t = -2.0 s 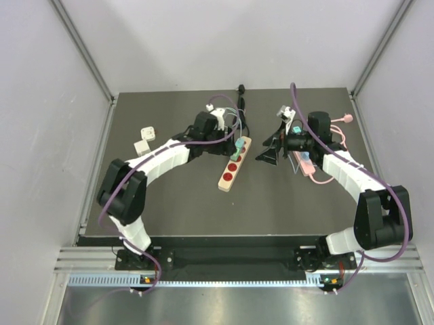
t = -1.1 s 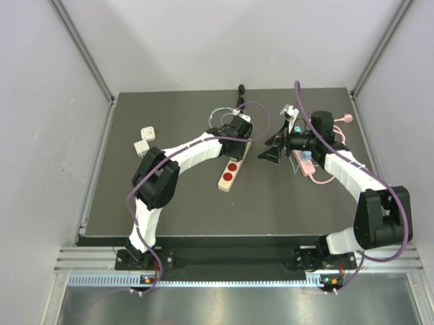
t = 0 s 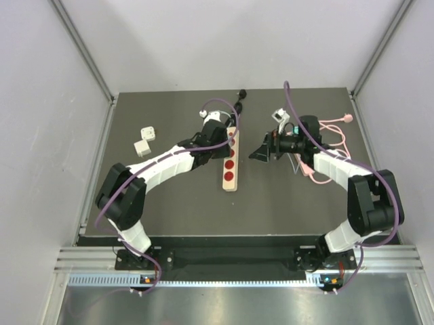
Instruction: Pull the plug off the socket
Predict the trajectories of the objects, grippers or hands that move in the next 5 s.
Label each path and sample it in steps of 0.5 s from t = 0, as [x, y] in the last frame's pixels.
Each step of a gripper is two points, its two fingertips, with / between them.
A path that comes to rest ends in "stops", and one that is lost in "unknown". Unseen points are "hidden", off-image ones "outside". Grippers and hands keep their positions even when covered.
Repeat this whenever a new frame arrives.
beige power strip with red sockets: [231, 159] [241, 154] [241, 155] [245, 153] [249, 152] [255, 150] [262, 146] [269, 144] stops
small green plug: hidden [235, 148] [233, 150] hidden [241, 150] [239, 151] [235, 153] [211, 159] [172, 161] [148, 159] [143, 160]
teal charger with mint cable: hidden [233, 137] [230, 139] [234, 138] [237, 138] [241, 136] [245, 134] [252, 131] stops
robot's left gripper: [223, 150]/[229, 150] [230, 148]/[236, 145] [230, 150]/[235, 147] [232, 151]/[237, 147] [238, 149]/[243, 146] [239, 147]/[244, 144] [238, 148]/[244, 145] [207, 161]/[212, 158] [159, 159]/[163, 154] [144, 161]/[148, 156] [134, 166]/[143, 152]
robot's right gripper: [248, 156]/[258, 150] [233, 165]/[246, 162] [237, 165]/[242, 165] [242, 164]/[246, 163] [249, 161]/[253, 160] [251, 158]/[254, 157] [260, 155]/[265, 153] [268, 152]/[273, 151] stops

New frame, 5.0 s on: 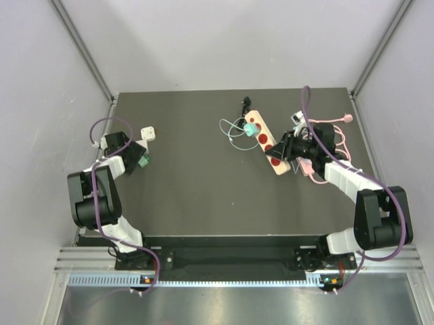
beige power strip with red sockets: [268, 143] [266, 144] [266, 145] [265, 146] [265, 146] [265, 147] [265, 147] [260, 160] [257, 165] [255, 160] [257, 159]
teal charger with mint cable: [251, 129] [250, 131] [249, 133] [248, 133] [248, 135] [249, 136] [250, 136] [250, 144] [251, 146] [248, 143] [249, 142]
robot's left gripper: [134, 166]/[143, 152] [141, 151]/[151, 139] [209, 157]/[217, 152] [238, 145]/[250, 142] [243, 130]/[256, 124] [244, 134]/[253, 130] [245, 134]/[252, 130] [248, 141]/[254, 139] [249, 142]/[255, 140] [245, 137]/[251, 135] [246, 137]/[252, 135]
robot's right gripper: [266, 151]/[270, 150] [265, 152]/[269, 152] [265, 154]/[268, 153] [264, 154]/[267, 153] [263, 155]/[267, 153] [264, 156]/[267, 154] [264, 156]/[267, 154] [260, 152]/[266, 149] [254, 156]/[263, 151] [248, 156]/[258, 153] [249, 156]/[252, 156]

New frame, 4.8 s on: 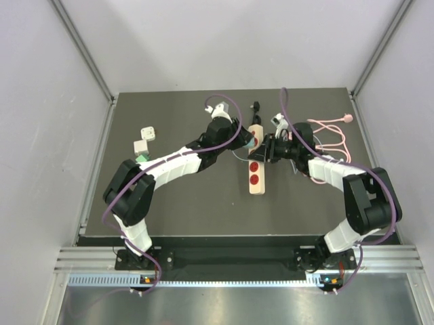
beige power strip with red sockets: [256, 160] [259, 158] [261, 158] [262, 157] [263, 159] [264, 159] [267, 157] [272, 157] [278, 154] stops
robot's left gripper: [246, 137]/[252, 135] [247, 137]/[253, 135] [249, 137]/[259, 133] [248, 137]/[260, 133] [243, 141]/[258, 138] [248, 143]/[259, 140] [255, 139]/[262, 138] [254, 143]/[261, 142] [251, 142]/[257, 140] [201, 102]/[210, 102] [145, 102]/[154, 99]
robot's right gripper: [248, 157]/[252, 156] [251, 154]/[255, 154] [254, 155]/[257, 154] [255, 154]/[258, 154] [256, 156]/[260, 156] [257, 156]/[260, 155] [259, 153]/[263, 152] [262, 156]/[266, 155] [271, 149]/[276, 149] stops

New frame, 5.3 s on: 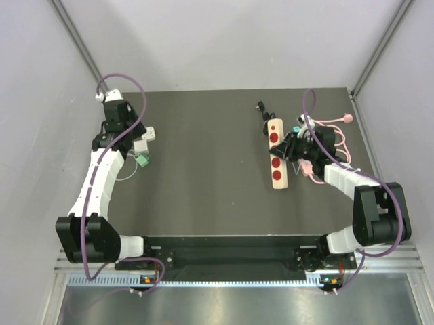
beige power strip with red sockets: [277, 154] [277, 155] [276, 156] [276, 156] [276, 156] [271, 156] [258, 147] [248, 130] [245, 125] [244, 131] [244, 131]
robot's left gripper: [134, 130]/[141, 127] [154, 153]/[159, 149] [149, 151]/[160, 144] [140, 147]/[156, 138] [129, 146]/[147, 136] [132, 140]/[151, 130] [148, 152]/[165, 145] [150, 153]/[166, 147] [154, 156]/[169, 149] [158, 157]/[172, 151] [161, 158]/[174, 152]
robot's right gripper: [271, 150]/[275, 150] [270, 151]/[274, 151] [270, 152]/[274, 152] [269, 153]/[273, 153] [269, 153]/[273, 153] [267, 154]/[271, 154] [248, 142]/[251, 142] [241, 121]/[243, 123] [240, 119]/[245, 121] [248, 120]/[258, 122] [253, 119]/[264, 111]

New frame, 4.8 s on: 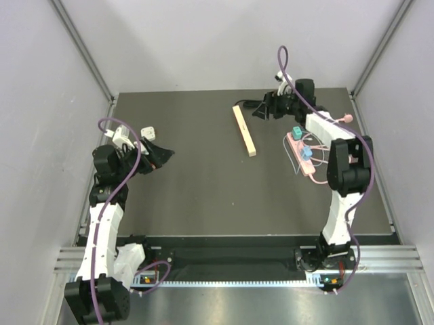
pink power strip: [300, 154] [300, 154] [300, 154] [300, 154] [300, 154] [301, 154] [299, 156] [286, 168] [278, 184] [277, 187] [277, 188]
teal cube adapter: [296, 133] hidden [296, 133] [296, 133] [296, 133] [296, 133] [293, 135] [273, 150] [260, 172] [258, 178] [258, 178]
light blue charger with cable: [306, 153] [306, 153] [306, 153] [306, 153] [306, 153] [306, 152] [304, 153] [295, 165] [288, 179] [287, 182] [287, 183]
robot's left gripper: [160, 157]/[173, 151] [162, 163]/[175, 158] [163, 166]/[176, 161] [164, 167]/[177, 162] [164, 167]/[177, 163] [164, 167]/[177, 163] [168, 167]/[180, 163] [202, 181]/[212, 180] [232, 179]/[239, 183] [251, 188]/[251, 188] [262, 186]/[262, 186]
robot's right gripper: [252, 114]/[263, 111] [252, 145]/[265, 134] [297, 142]/[316, 129] [311, 158]/[326, 153] [304, 157]/[317, 155] [301, 152]/[310, 150] [302, 152]/[307, 150] [287, 166]/[290, 162] [280, 182]/[281, 177] [280, 186]/[281, 181] [279, 186]/[280, 181]

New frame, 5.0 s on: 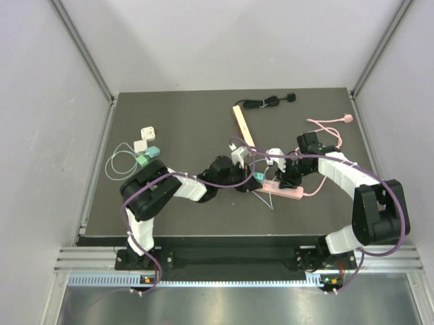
pink power strip: [277, 188] [279, 188] [281, 189] [281, 189] [288, 189] [285, 188] stops
teal cube adapter: [258, 178] [262, 174] [265, 173] [266, 172] [272, 172] [272, 169] stops
light blue charger with cable: [287, 183] [288, 183] [289, 184] [289, 185] hidden [291, 181] [292, 165] [297, 129] [299, 74] [264, 45] [209, 61]
robot's left gripper: [262, 186]/[262, 186] [266, 184]/[266, 184] [270, 183]/[270, 183] [272, 182]/[272, 182] [275, 183]/[275, 183] [275, 180]/[275, 180] [265, 179]/[272, 180] [250, 156]/[266, 162] [186, 137]/[212, 145] [158, 160]/[184, 169] [136, 167]/[162, 174]
robot's right gripper: [279, 186]/[280, 181] [281, 186]/[282, 180] [282, 187]/[283, 182] [282, 186]/[285, 182] [288, 189]/[290, 184] [284, 183]/[287, 179] [286, 174]/[289, 169] [292, 138]/[295, 132] [292, 78]/[298, 73] [260, 41]/[267, 34] [186, 71]/[191, 64]

